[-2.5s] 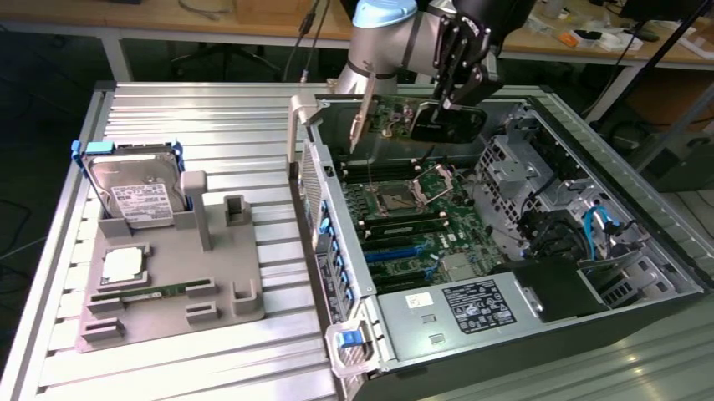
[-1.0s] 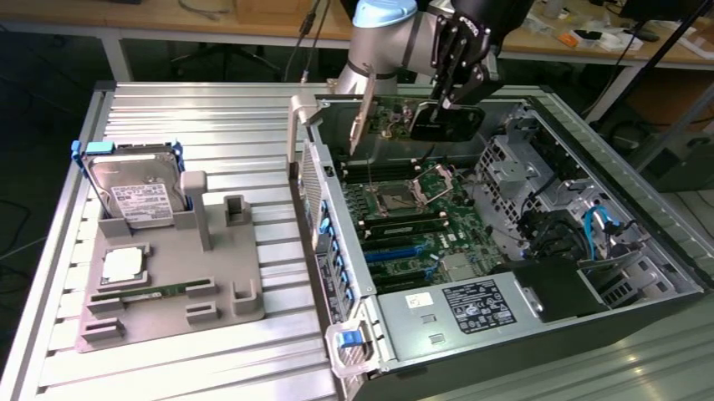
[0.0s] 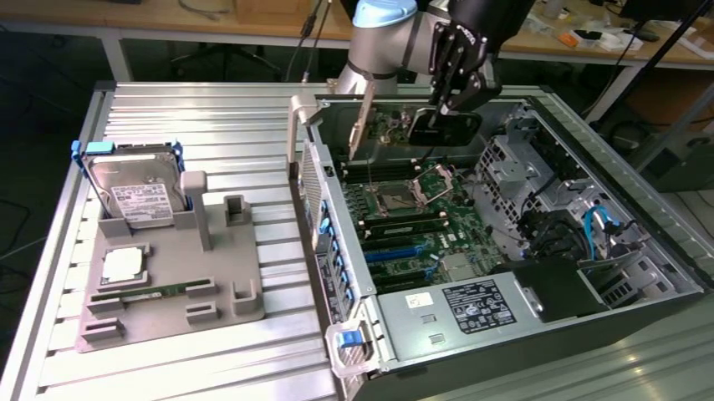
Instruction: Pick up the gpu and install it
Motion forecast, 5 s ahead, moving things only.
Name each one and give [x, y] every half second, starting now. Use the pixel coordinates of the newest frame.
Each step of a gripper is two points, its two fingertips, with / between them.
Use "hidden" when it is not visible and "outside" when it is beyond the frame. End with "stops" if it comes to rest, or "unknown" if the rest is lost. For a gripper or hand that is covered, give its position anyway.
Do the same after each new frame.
green graphics card with black cooler: [416, 125] [415, 127] [414, 130] [413, 132] [412, 135] [412, 136] [412, 137] [412, 137] [411, 139] [410, 142] [409, 147]
gripper: [432, 114]/[436, 123] [431, 117]/[435, 125] [430, 119]/[434, 128] [429, 122]/[433, 130] [428, 124]/[432, 133] [427, 126]/[431, 135] [427, 126]/[431, 135] [427, 126]/[431, 135] [427, 126]/[431, 135] [425, 131]/[430, 139] [423, 136]/[428, 145]

